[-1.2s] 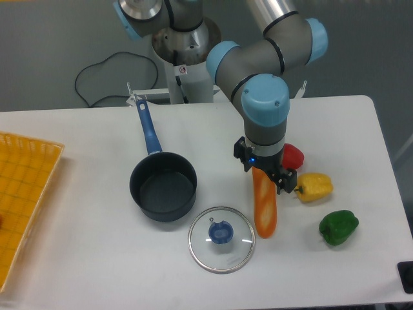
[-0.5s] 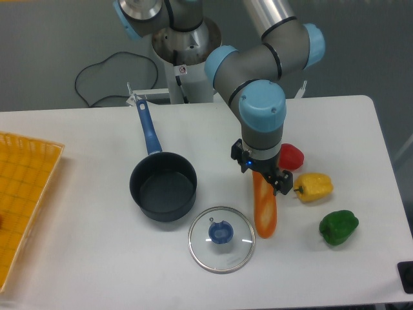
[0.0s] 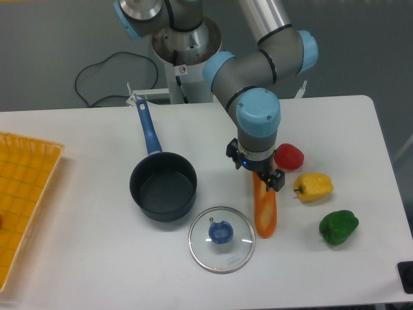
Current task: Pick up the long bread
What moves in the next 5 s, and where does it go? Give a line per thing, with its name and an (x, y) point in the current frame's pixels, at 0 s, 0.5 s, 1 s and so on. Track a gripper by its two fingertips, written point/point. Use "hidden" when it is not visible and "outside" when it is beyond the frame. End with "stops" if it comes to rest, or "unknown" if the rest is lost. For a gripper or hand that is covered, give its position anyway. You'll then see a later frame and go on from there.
long orange bread loaf: (263, 189) (263, 189) (263, 189) (263, 189) (262, 188) (262, 188) (262, 187) (264, 184) (267, 180) (268, 174) (274, 168)
gripper: (268, 188)/(240, 167) (272, 182)/(243, 164) (273, 179)/(243, 165) (276, 180)/(246, 168) (277, 184)/(248, 172) (273, 184)/(252, 175) (267, 182)/(258, 178) (267, 180)/(263, 178) (270, 173)/(266, 171) (269, 165)/(265, 164) (277, 158)/(273, 156)

